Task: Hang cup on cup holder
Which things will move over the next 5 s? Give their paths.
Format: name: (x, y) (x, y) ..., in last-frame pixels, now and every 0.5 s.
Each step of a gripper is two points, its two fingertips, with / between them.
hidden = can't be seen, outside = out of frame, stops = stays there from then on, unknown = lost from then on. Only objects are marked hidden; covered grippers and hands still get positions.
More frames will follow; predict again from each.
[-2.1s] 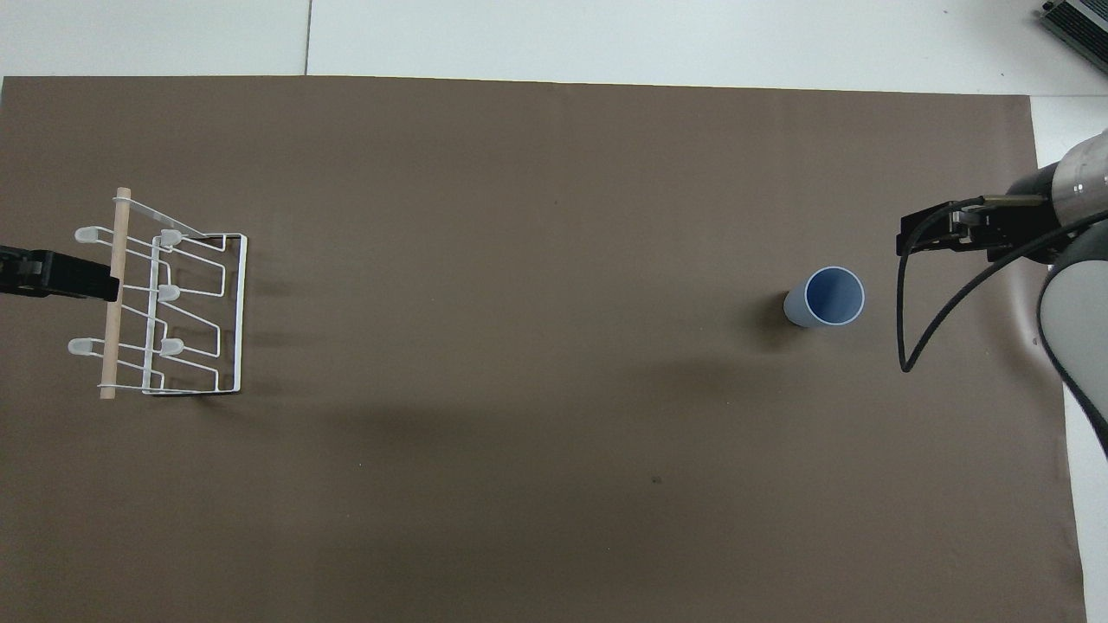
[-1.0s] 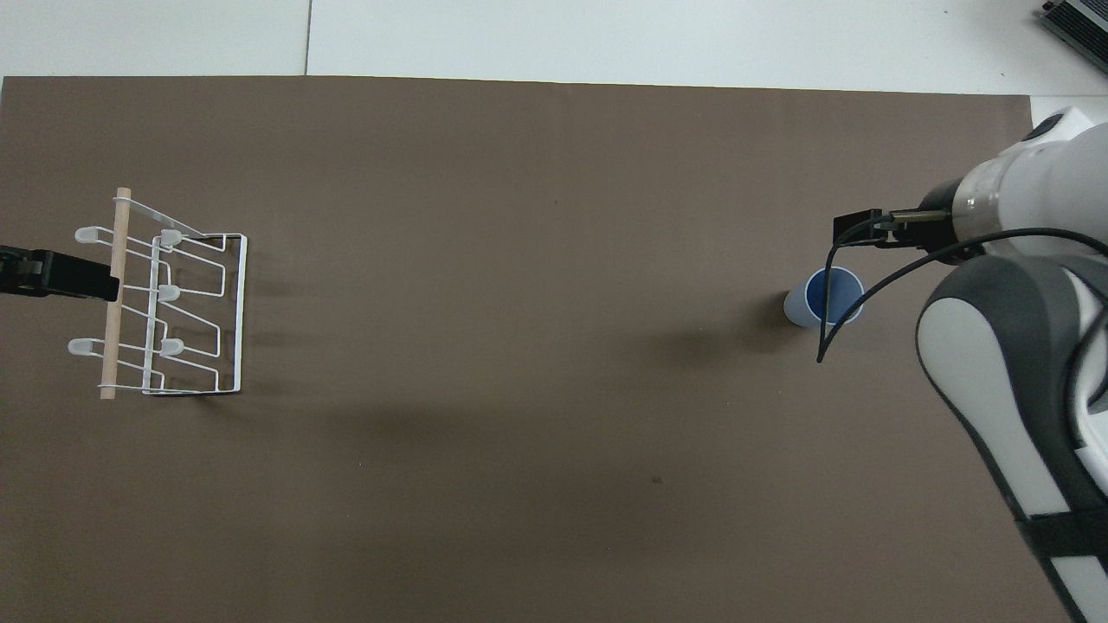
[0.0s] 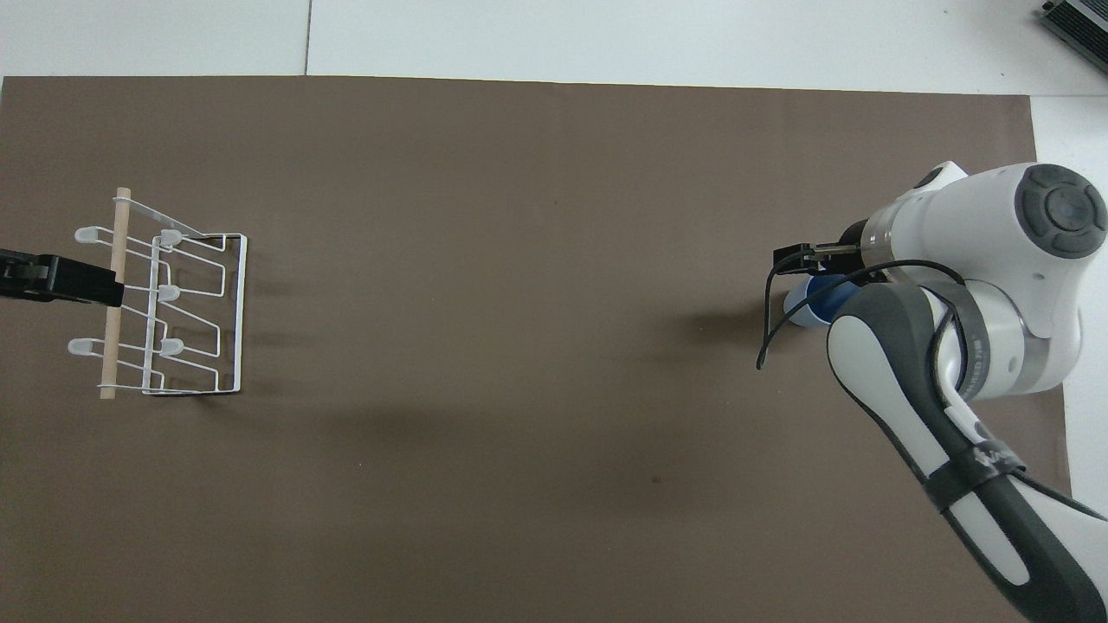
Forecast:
light blue cup: (824, 298) (824, 298) (824, 298) (824, 298) (824, 295) (826, 291) (830, 289) (858, 272) (879, 267) (873, 269) (795, 277)
robot's left gripper: (109, 292)/(12, 285) (112, 301)/(15, 294) (115, 309)/(18, 302) (123, 330)/(26, 330) (160, 338)/(69, 367) (165, 338)/(75, 372) (175, 337)/(92, 381) (194, 315)/(134, 389) (223, 292)/(188, 383) (256, 287)/(235, 387) (326, 258)/(326, 356)
robot's right gripper: (848, 266)/(783, 265) (838, 286)/(775, 286) (833, 292)/(770, 292) (822, 297)/(773, 297) (799, 296)/(793, 297) (800, 296)/(796, 296) (807, 290)/(803, 290) (836, 267)/(832, 268) (860, 274)/(855, 275) (849, 274)/(844, 275) (776, 281)/(772, 282)

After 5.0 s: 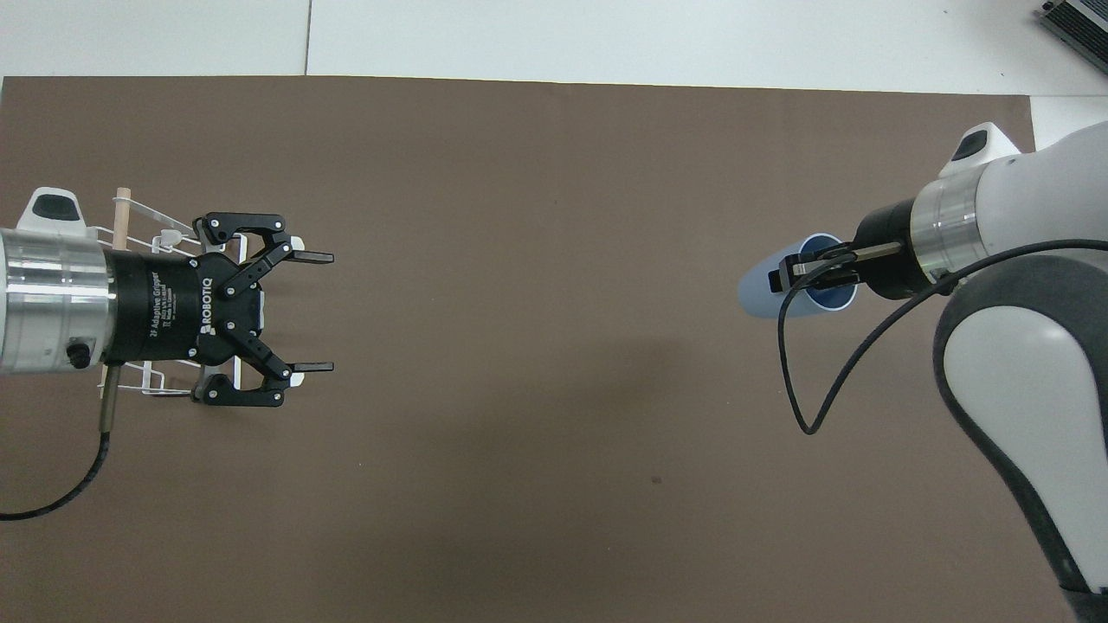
light blue cup: (798, 277) (684, 302) (583, 323) (541, 327) (533, 324) (530, 318) (530, 317) (530, 317) (520, 319) (485, 324) (399, 333)
robot's left gripper: (323, 259)/(323, 357) (401, 227)/(415, 320) (461, 255)/(475, 340) (458, 287)/(466, 375) (465, 279)/(481, 365) (472, 267)/(495, 351) (491, 277)/(512, 362) (498, 286)/(513, 349) (502, 289)/(517, 352) (465, 290)/(473, 352) (375, 297)/(370, 355)
robot's right gripper: (779, 281)/(775, 281) (674, 307)/(670, 308) (546, 326)/(542, 327) (516, 333)/(511, 333) (513, 329)/(508, 330) (513, 320)/(508, 321) (512, 321)/(507, 321) (513, 319)/(508, 319) (518, 318)/(502, 319) (555, 312)/(478, 321) (556, 311)/(478, 321)

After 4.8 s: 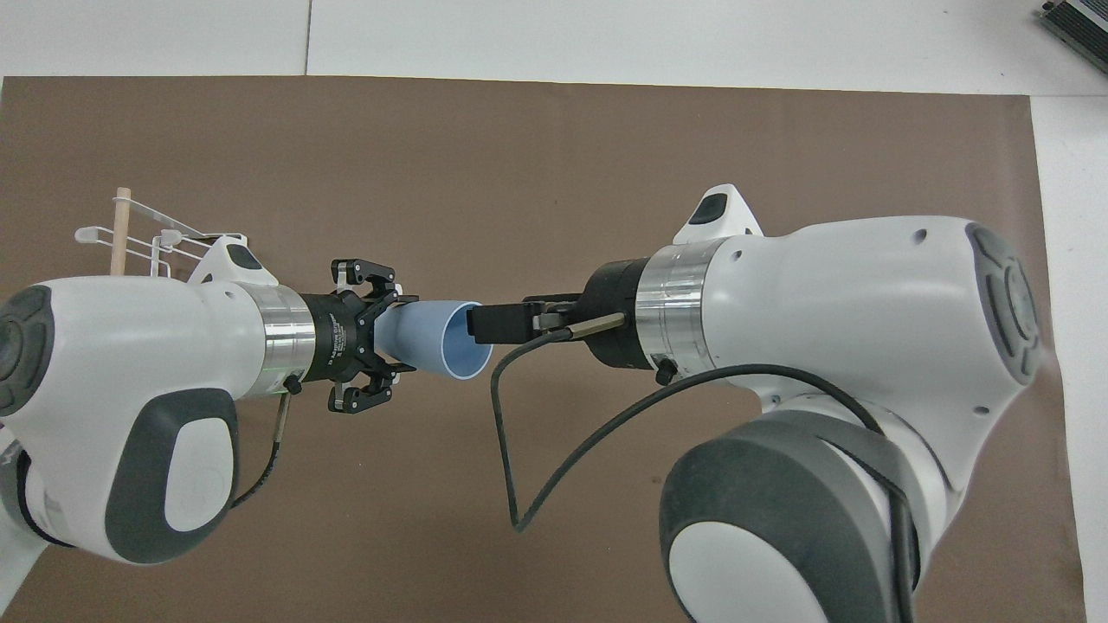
light blue cup: (435, 337) (332, 323) (239, 296) hidden (100, 197) (96, 191) (94, 189) (96, 189) (101, 196) (120, 211) (201, 253)
robot's left gripper: (407, 298)/(406, 357) (298, 276)/(286, 334) (195, 243)/(171, 300) (136, 187)/(96, 239) (101, 149)/(59, 198) (96, 146)/(54, 194) (98, 152)/(55, 197) (100, 156)/(56, 201) (105, 163)/(63, 208) (113, 175)/(72, 219) (122, 172)/(70, 229)
robot's right gripper: (556, 312)/(477, 321) (576, 300)/(498, 316) (646, 277)/(569, 292) (761, 231)/(684, 240) (849, 231)/(766, 241) (947, 256)/(855, 262) (968, 276)/(876, 273) (965, 295)/(876, 289) (988, 316)/(899, 309) (1018, 314)/(929, 306) (1014, 311)/(926, 310)

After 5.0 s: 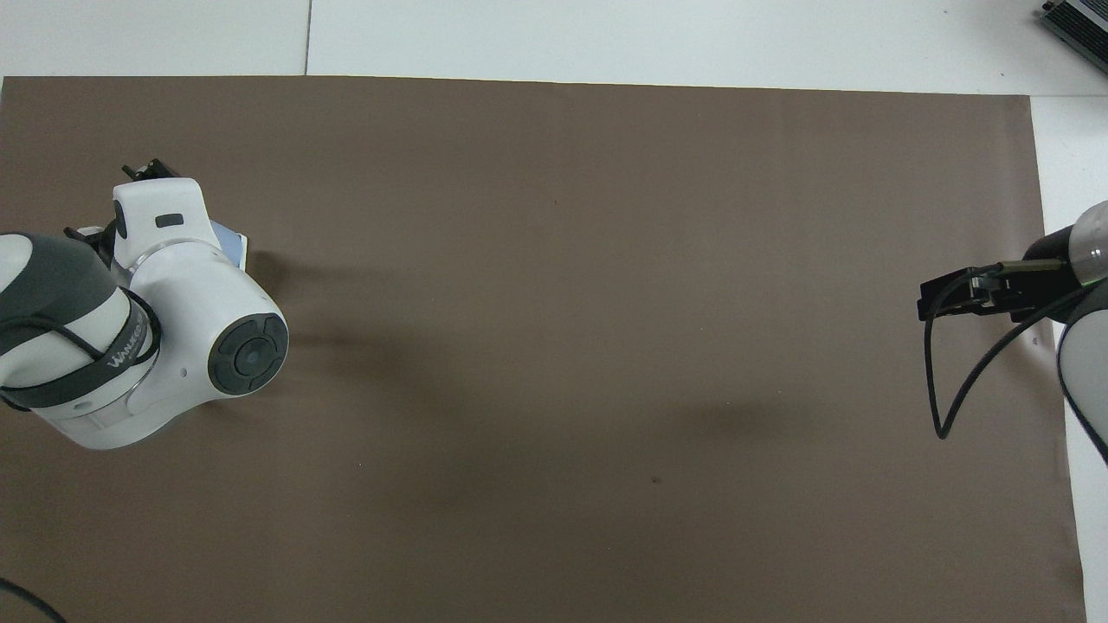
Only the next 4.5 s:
robot's left gripper: (121, 173)/(70, 228) (126, 161)/(75, 224) (156, 143)/(127, 215) (175, 145)/(144, 221) (187, 193)/(133, 264) (187, 232)/(114, 281) (169, 297)/(79, 306) (130, 304)/(30, 304) (139, 300)/(41, 300) (144, 300)/(47, 295)

